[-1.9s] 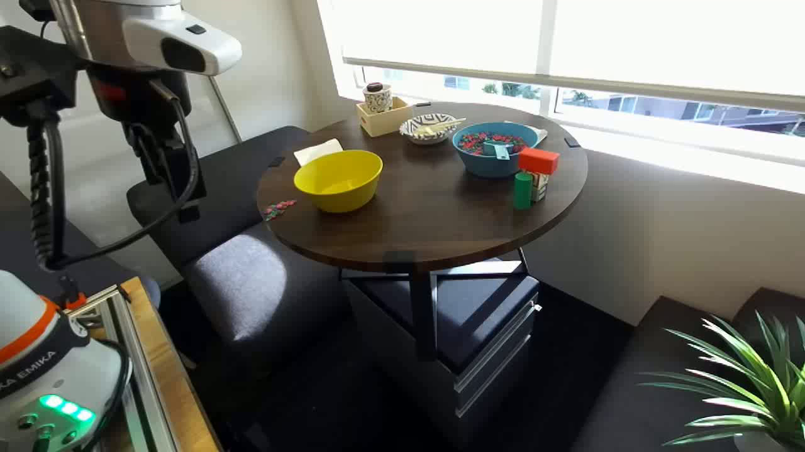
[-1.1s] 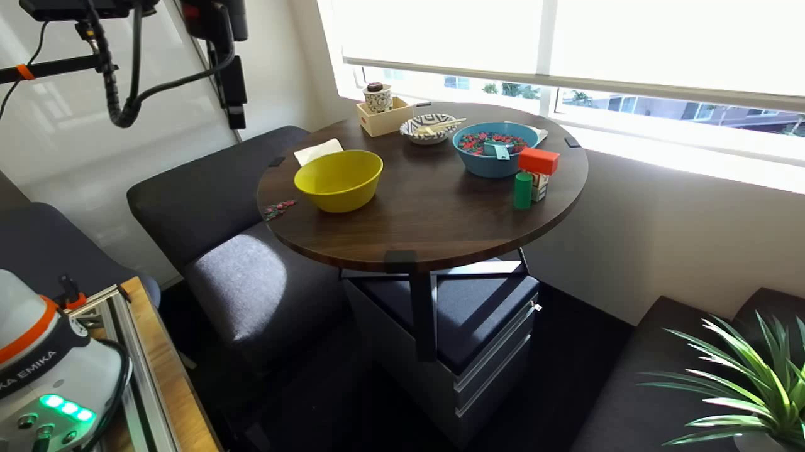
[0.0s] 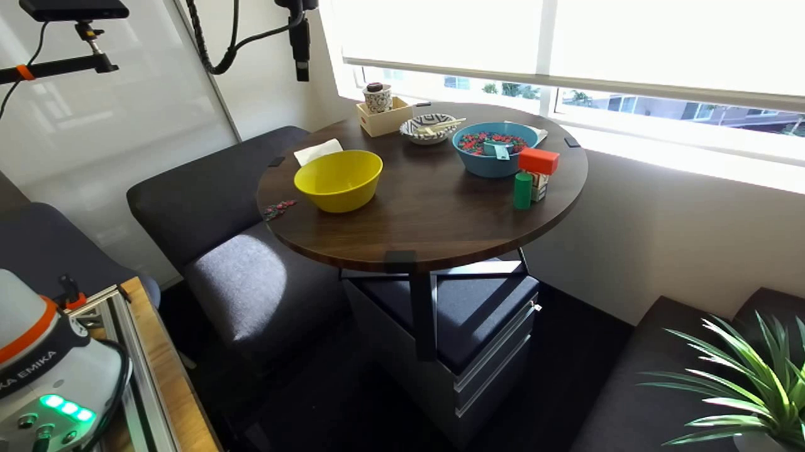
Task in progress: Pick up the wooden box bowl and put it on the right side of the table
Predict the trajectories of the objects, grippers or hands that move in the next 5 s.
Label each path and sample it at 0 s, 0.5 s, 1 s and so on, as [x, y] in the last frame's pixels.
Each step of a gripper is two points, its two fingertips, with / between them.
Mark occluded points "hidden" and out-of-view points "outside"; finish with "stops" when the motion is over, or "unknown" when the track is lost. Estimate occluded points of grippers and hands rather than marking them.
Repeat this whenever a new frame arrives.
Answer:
gripper: [303, 82]/[301, 69] [319, 85]/[317, 70] [312, 82]/[303, 74] [310, 65]/[294, 61] [329, 44]/[308, 48] [336, 41]/[310, 48] [351, 66]/[324, 71] [344, 78]/[315, 83] [355, 82]/[327, 93] [365, 90]/[340, 103] [370, 102]/[347, 114]

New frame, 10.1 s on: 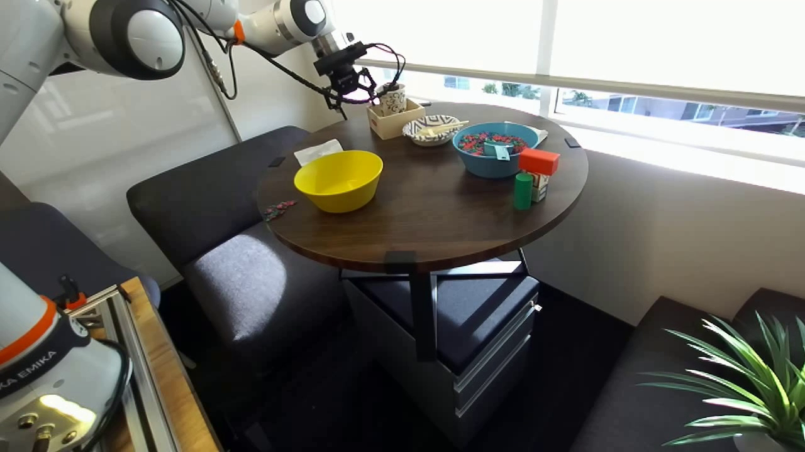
wooden box: [396, 118] [396, 118] [396, 118] [391, 119] [384, 118] [373, 91] [346, 85] [336, 92] [339, 99] [347, 115] [356, 135]
patterned paper cup: [392, 103] [392, 103] [392, 103] [388, 103] [380, 100] [368, 74] [343, 67] [332, 72] [335, 74] [341, 89] [349, 110]
brown ball: [391, 88] [391, 88] [391, 88] [388, 88] [377, 85] [366, 59] [342, 50] [331, 56] [332, 54] [337, 67] [343, 85]
gripper: [373, 105]/[348, 118] [378, 100]/[352, 114] [376, 108]/[352, 120] [372, 125]/[362, 130] [366, 121]/[363, 123] [357, 96]/[354, 98] [331, 83]/[328, 84] [325, 94]/[321, 94] [331, 101]/[327, 101] [353, 120]/[349, 120] [359, 138]/[356, 137]

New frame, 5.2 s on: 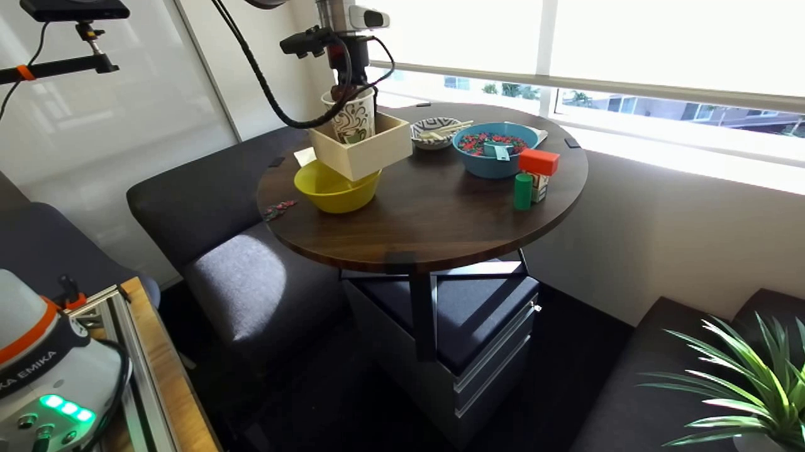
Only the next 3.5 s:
wooden box: [360, 143] [393, 144] [417, 177] [417, 195] [421, 193] [431, 197] [443, 203] [443, 202]
patterned paper cup: [352, 118] [385, 117] [412, 151] [413, 169] [417, 167] [428, 173] [440, 181] [440, 180]
brown ball: [346, 93] [379, 89] [407, 124] [410, 142] [414, 141] [426, 148] [439, 158] [439, 156]
gripper: [362, 136]/[359, 136] [386, 139]/[382, 140] [417, 166]/[413, 166] [404, 187]/[400, 186] [406, 185]/[401, 184] [421, 180]/[416, 180] [425, 190]/[420, 190] [436, 174]/[409, 175]

